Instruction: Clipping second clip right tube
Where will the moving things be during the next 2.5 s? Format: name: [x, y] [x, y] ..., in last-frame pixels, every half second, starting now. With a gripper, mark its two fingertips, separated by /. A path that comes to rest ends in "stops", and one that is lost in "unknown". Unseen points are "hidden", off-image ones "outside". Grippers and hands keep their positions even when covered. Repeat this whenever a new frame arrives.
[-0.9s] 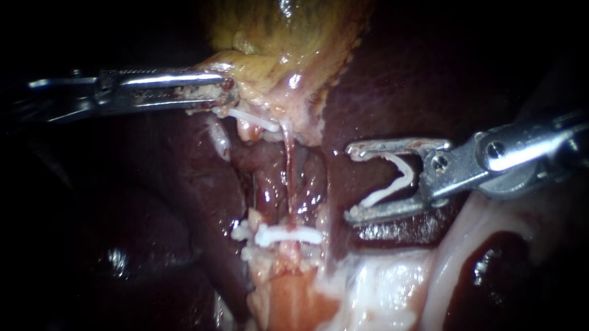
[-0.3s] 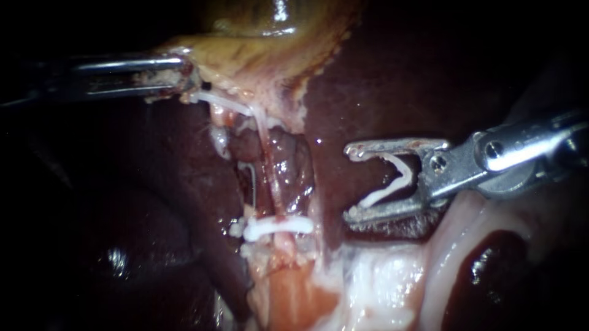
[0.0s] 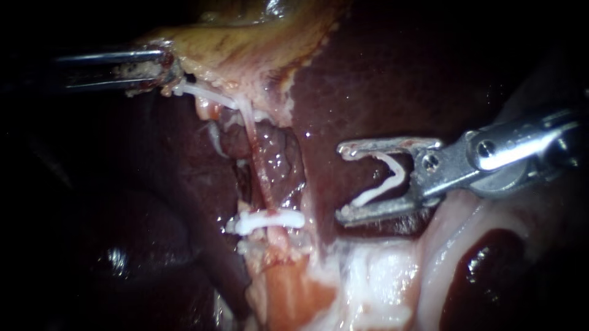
white surgical clip: [381, 178] [337, 188] [274, 200] [266, 222] [269, 224] [263, 226]
right gripper: [338, 149]/[338, 216] [301, 164]/[294, 225] [247, 178]/[233, 231] [226, 201]/[222, 258] [227, 206]/[225, 259] [220, 221]/[221, 239]

